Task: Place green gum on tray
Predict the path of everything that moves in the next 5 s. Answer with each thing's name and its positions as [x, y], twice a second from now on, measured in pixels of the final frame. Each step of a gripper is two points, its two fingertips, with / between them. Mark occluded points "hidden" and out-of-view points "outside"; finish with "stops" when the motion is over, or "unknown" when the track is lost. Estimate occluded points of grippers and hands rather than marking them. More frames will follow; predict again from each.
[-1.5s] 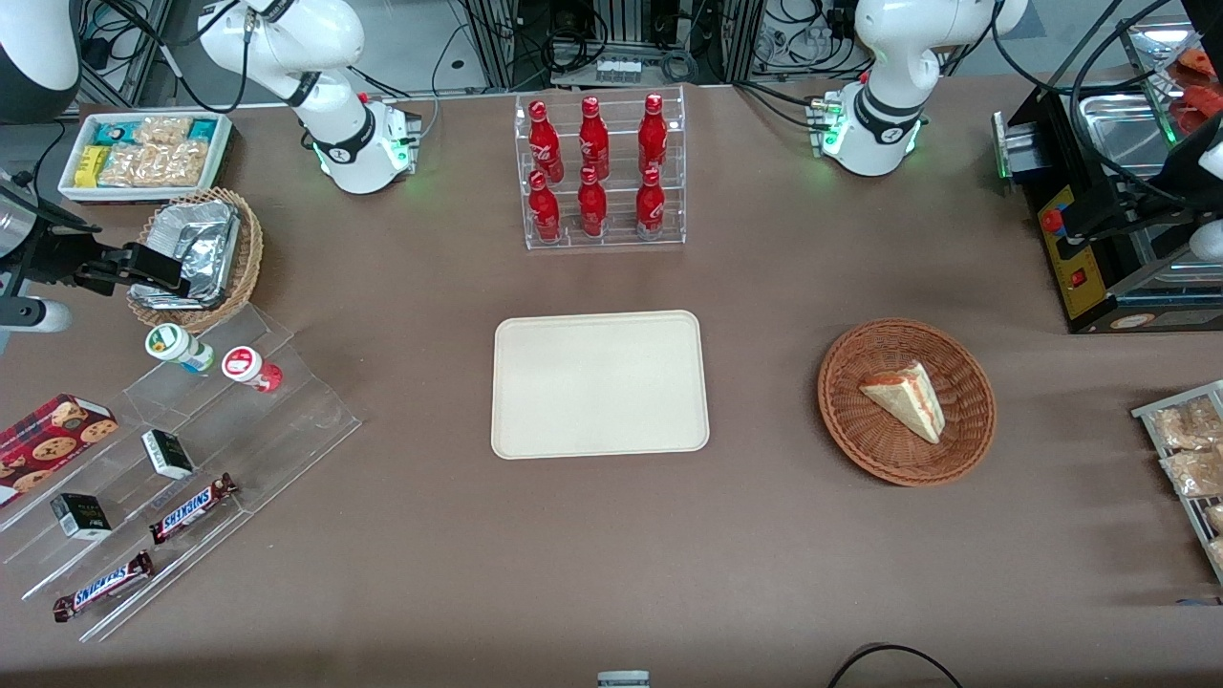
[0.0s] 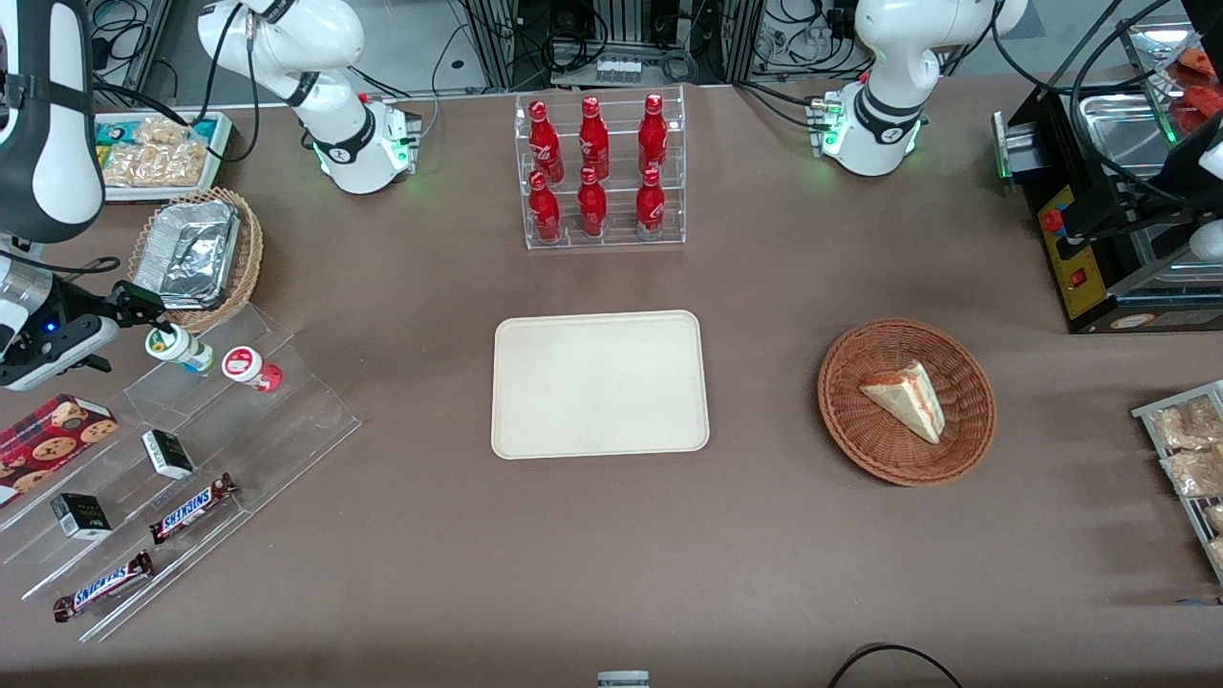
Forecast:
green and white gum bottle: [178, 346] [178, 346] [178, 346] [178, 346] [178, 346] [221, 341] [299, 333] [378, 325] [449, 332] [517, 345] [585, 357]
gripper: [110, 365]/[167, 331] [127, 363]/[181, 331] [140, 363]/[192, 332] [144, 361]/[196, 331] [152, 358]/[192, 335] [155, 356]/[187, 336] [179, 342]/[214, 320] [325, 324]/[361, 308] [484, 337]/[520, 329] [560, 356]/[593, 352] [576, 364]/[608, 361]

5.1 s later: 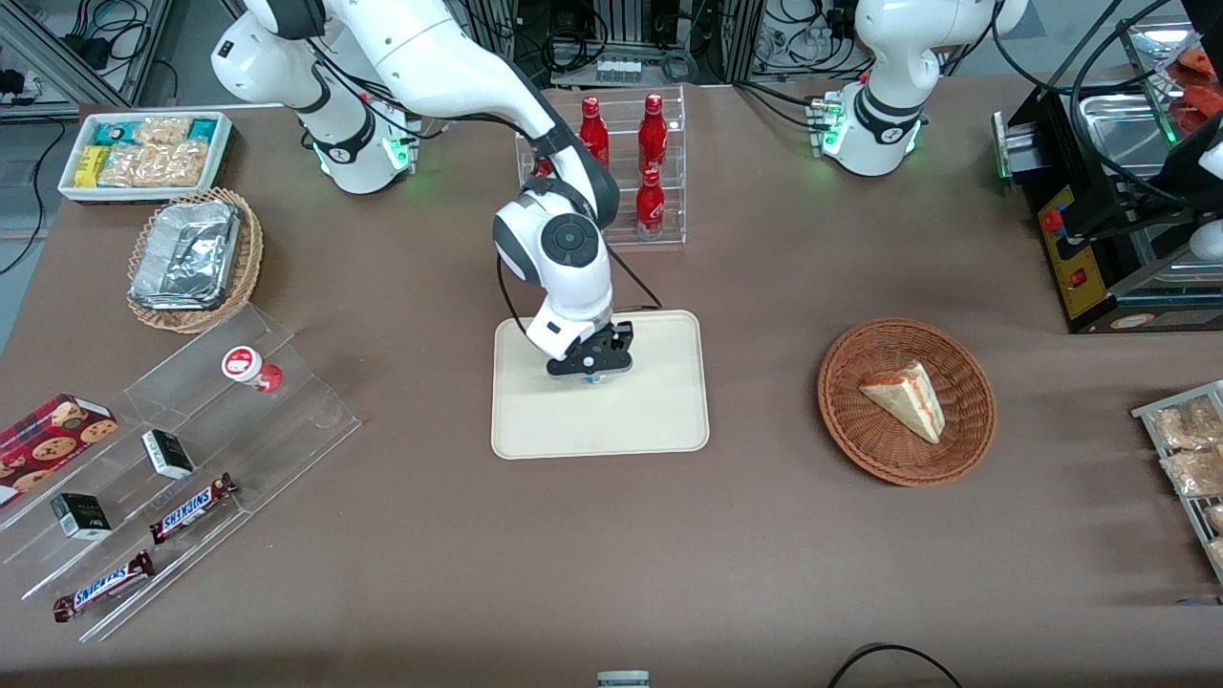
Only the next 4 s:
gripper: [578, 364]/[609, 360] [580, 361]/[617, 357] [556, 360]/[608, 357] [437, 326]/[498, 323] [276, 294]/[340, 292] [152, 287]/[218, 278] [103, 299]/[169, 291] [110, 317]/[178, 307] [103, 318]/[171, 309]

